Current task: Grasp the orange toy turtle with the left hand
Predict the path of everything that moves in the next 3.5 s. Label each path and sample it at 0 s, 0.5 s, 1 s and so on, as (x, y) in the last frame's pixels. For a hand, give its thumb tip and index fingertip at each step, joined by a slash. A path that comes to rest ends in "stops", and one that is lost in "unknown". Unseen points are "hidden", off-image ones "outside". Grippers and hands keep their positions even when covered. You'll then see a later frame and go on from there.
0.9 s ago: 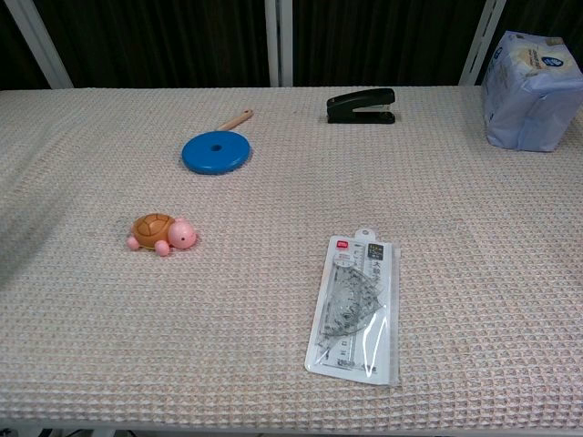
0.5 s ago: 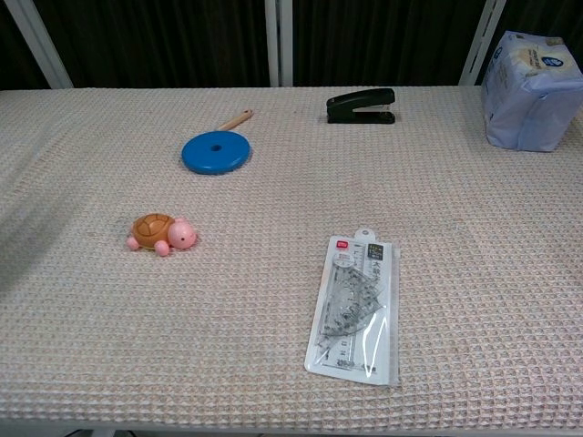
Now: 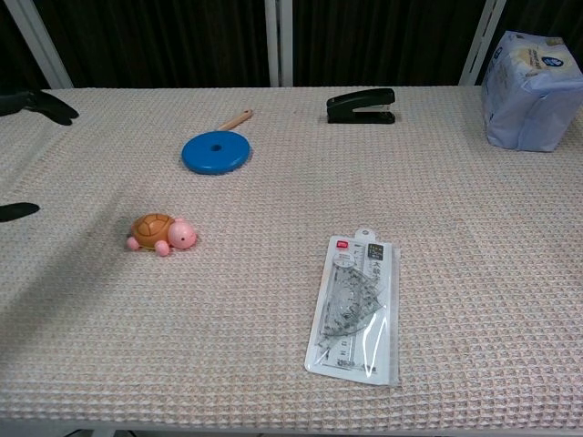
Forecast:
orange and pink toy turtle: (161, 234) (161, 234) (161, 234) (161, 238) (159, 236) (156, 235) (150, 233) (146, 232)
left robot hand: (38, 208)/(70, 124) (124, 235)/(146, 184) (138, 245)/(157, 204) (151, 244)/(151, 223) (155, 241)/(146, 225) (149, 244)/(161, 209) (148, 240)/(143, 223) (145, 239)/(138, 222)

